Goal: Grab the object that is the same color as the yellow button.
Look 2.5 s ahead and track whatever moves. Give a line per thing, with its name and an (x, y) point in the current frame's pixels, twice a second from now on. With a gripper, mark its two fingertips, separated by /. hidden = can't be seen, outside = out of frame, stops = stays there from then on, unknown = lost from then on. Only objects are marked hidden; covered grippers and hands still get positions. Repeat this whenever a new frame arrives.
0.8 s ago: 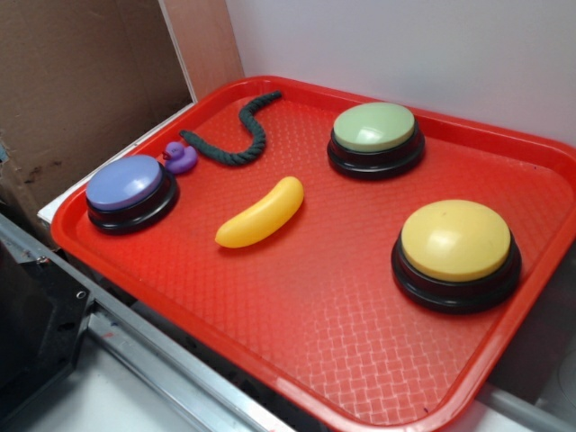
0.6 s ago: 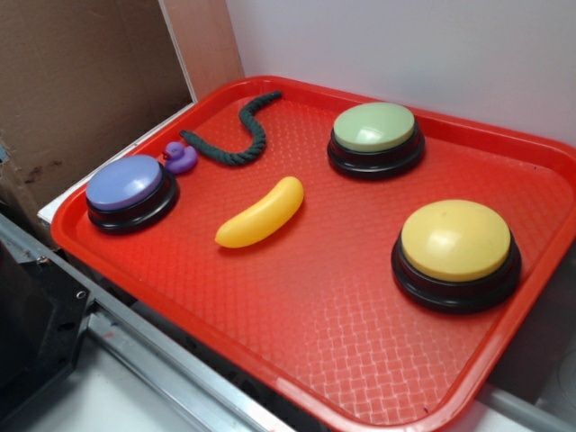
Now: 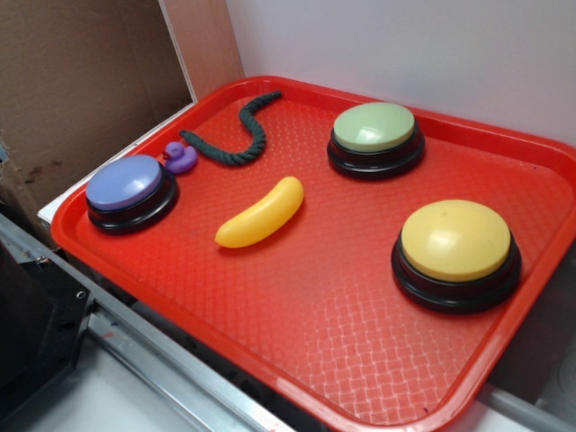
robot's right gripper: outside outside/(219, 6) (244, 98)/(273, 129) (259, 187)/(283, 218) (258, 213)/(279, 238) (243, 217)/(261, 239)

